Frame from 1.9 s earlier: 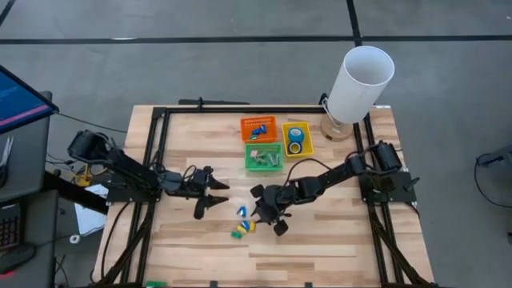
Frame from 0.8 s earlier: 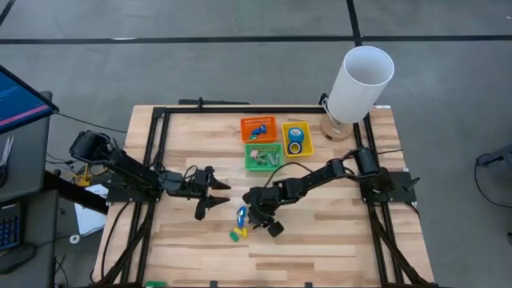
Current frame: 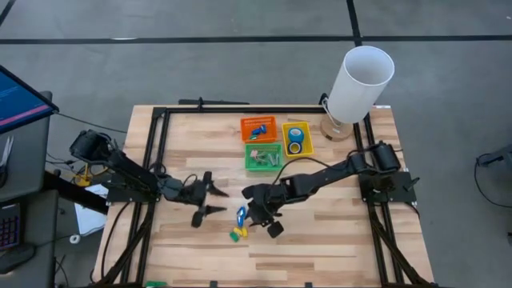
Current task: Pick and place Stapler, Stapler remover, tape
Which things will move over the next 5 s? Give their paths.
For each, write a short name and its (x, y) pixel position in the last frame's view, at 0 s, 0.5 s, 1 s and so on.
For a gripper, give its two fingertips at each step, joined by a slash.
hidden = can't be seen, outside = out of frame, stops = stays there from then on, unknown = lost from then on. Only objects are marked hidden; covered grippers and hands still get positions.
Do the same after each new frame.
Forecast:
robot's left gripper: (229, 197)/(227, 209) (237, 191)/(237, 201) (236, 193)/(236, 204) (243, 205)/(242, 215) (241, 201)/(242, 210) (243, 203)/(244, 212) (237, 209)/(238, 218) (247, 208)/(248, 217) (242, 197)/(237, 207) (247, 202)/(238, 207) (249, 217)/(240, 221)
robot's right gripper: (249, 226)/(246, 220) (262, 230)/(258, 224) (268, 230)/(264, 224) (274, 221)/(272, 216) (277, 220)/(276, 215) stops

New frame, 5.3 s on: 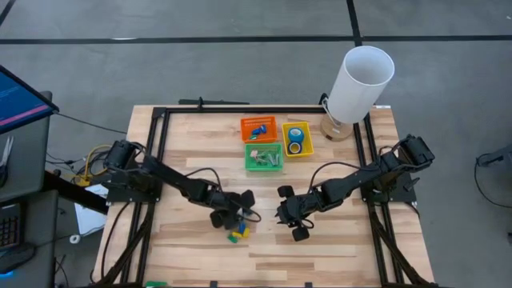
blue and white mini stapler: hidden hidden (248, 212) (248, 212) (249, 208) (253, 179) (255, 162) (254, 164) (253, 161) (252, 151) (251, 130)
robot's left gripper: (251, 215)/(243, 220) (254, 213)/(247, 220) (253, 211)/(248, 217) (252, 212)/(250, 215) (254, 210)/(252, 212) (259, 176)/(258, 180) (262, 160)/(261, 163) (261, 161)/(260, 164) (259, 159)/(259, 163) (261, 160)/(260, 164) (266, 138)/(266, 140)
robot's right gripper: (278, 223)/(276, 217) (278, 223)/(276, 217) (278, 223)/(276, 217) (278, 223)/(276, 217) (278, 223)/(276, 217) (274, 217)/(272, 211) (282, 206)/(281, 200) (286, 203)/(285, 198) (279, 202)/(279, 196) stops

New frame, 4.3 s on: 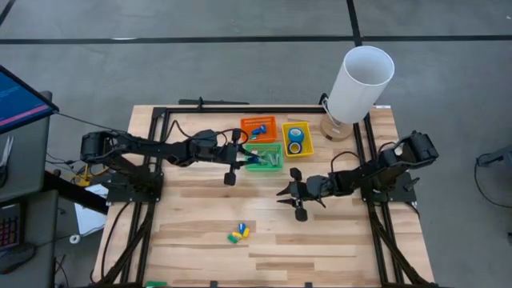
blue and white mini stapler: (253, 160) (251, 139) (250, 117) (253, 118) (258, 124) (263, 131) (265, 133) stops
robot's left gripper: (259, 158)/(258, 162) (266, 145)/(266, 148) (259, 119)/(259, 121) (257, 118)/(258, 122) (262, 126)/(263, 130) (261, 124)/(262, 133) (247, 139)/(245, 148) (224, 206)/(218, 215) (233, 228)/(226, 237) (229, 238)/(223, 244) (231, 241)/(225, 247)

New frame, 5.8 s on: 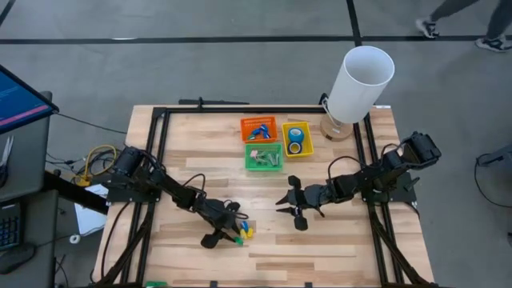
green mini stapler: (238, 241) (230, 246) (184, 271) (174, 276) stops
robot's left gripper: (239, 234)/(235, 241) (238, 234)/(237, 236) (240, 224)/(240, 225) (201, 230)/(198, 237) (175, 251)/(173, 261) (165, 257)/(165, 264) (167, 273)/(171, 278) (167, 276)/(172, 283) (184, 269)/(186, 276) (180, 266)/(183, 273) (169, 269)/(175, 275)
robot's right gripper: (277, 211)/(276, 205) (277, 210)/(276, 205) (277, 210)/(277, 205) (277, 210)/(277, 205) (273, 211)/(272, 205) (268, 217)/(267, 211) (269, 218)/(268, 212) stops

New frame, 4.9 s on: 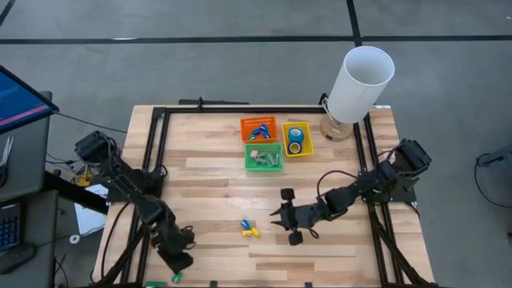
robot's left gripper: (171, 268)/(176, 274) (190, 258)/(194, 263) (216, 254)/(215, 264) (215, 268)/(212, 279) (198, 270)/(198, 277) (192, 278)/(193, 283) (194, 275)/(196, 282) (184, 271)/(188, 283) (174, 275)/(180, 285) (170, 275)/(178, 284) (168, 277)/(176, 286)

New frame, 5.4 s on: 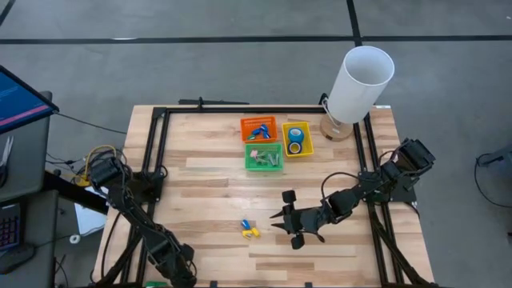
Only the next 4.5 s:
green mini stapler: hidden hidden hidden hidden (250, 135) (251, 124) (255, 128) (257, 135) stops
robot's left gripper: (168, 276)/(175, 284) (173, 275)/(177, 279) (180, 274)/(183, 276) (216, 241)/(218, 244) (245, 167)/(247, 170) (252, 120)/(253, 121) (256, 126)/(257, 129) (255, 122)/(257, 130) (240, 161)/(236, 174) (228, 196)/(224, 210)
robot's right gripper: (272, 224)/(271, 218) (272, 224)/(271, 218) (272, 224)/(271, 218) (272, 224)/(271, 218) (274, 222)/(272, 217) (275, 196)/(276, 191) (275, 196)/(276, 191) (275, 200)/(276, 195) (261, 225)/(261, 218) (256, 237)/(259, 222)

